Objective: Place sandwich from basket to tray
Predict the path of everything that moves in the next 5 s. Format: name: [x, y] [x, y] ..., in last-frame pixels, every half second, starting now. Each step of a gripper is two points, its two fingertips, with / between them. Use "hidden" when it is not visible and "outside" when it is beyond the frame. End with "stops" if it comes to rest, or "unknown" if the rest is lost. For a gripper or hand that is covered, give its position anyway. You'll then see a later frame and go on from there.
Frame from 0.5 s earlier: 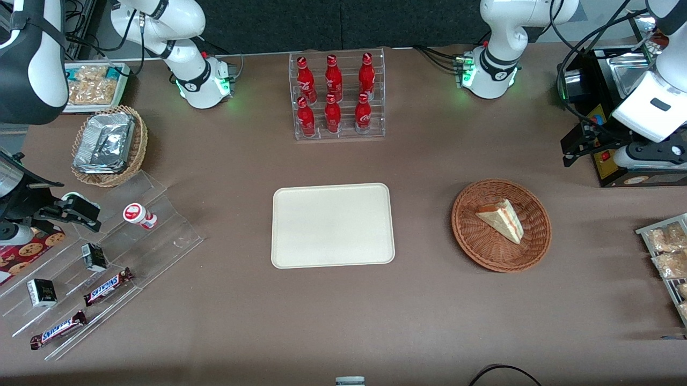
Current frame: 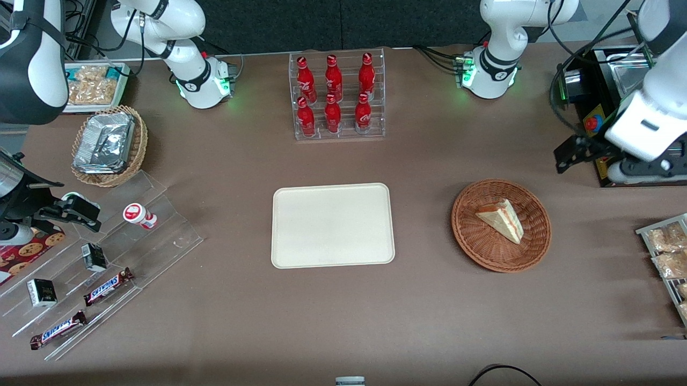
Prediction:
triangular sandwich: [502, 220] [502, 220] [502, 220] [502, 220] [502, 222] [501, 218] [445, 209] [378, 213] [348, 223] [335, 230] [331, 228]
gripper: [561, 169]/[607, 167] [530, 210]/[562, 193] [506, 220]/[527, 200] [499, 223]/[517, 202] [500, 222]/[508, 213] [503, 217]/[508, 211] [446, 199]/[451, 197] [374, 194]/[379, 193] [343, 210]/[348, 210] [332, 219]/[338, 219] [324, 221]/[340, 222]

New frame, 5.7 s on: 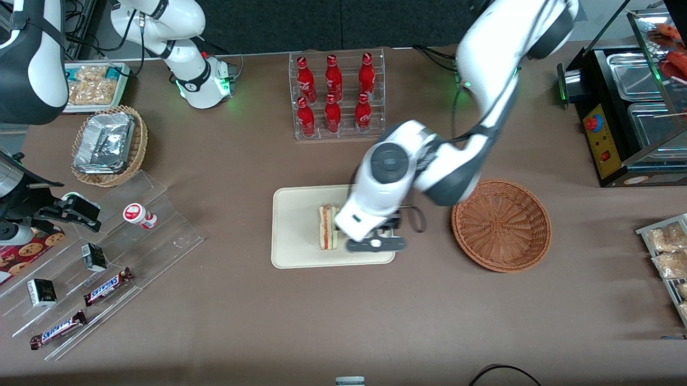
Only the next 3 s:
gripper: [348, 232]/[382, 231] [433, 215]/[467, 213] [513, 177]/[552, 175] [545, 155]/[589, 154] [557, 151]/[603, 150] [551, 156]/[596, 157] [559, 158]/[608, 159]

